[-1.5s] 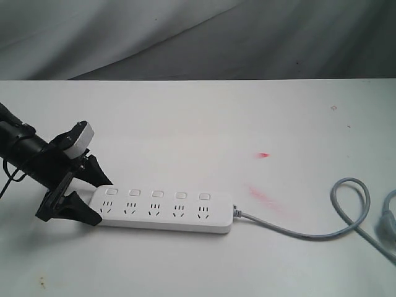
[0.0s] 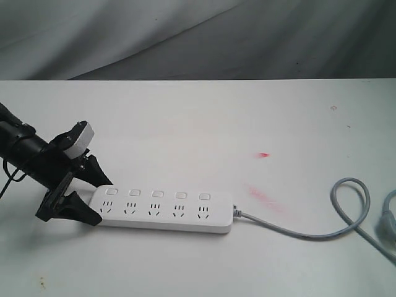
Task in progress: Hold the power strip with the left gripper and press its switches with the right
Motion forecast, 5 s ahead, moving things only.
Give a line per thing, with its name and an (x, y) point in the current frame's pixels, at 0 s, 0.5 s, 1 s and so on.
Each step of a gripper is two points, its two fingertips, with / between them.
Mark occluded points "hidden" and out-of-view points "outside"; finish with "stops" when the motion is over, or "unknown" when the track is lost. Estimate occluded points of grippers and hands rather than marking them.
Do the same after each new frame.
robot's left gripper: (98, 183)/(90, 213) (98, 183)/(90, 213) (86, 145)/(81, 184) (40, 48)/(40, 48) outside outside stops

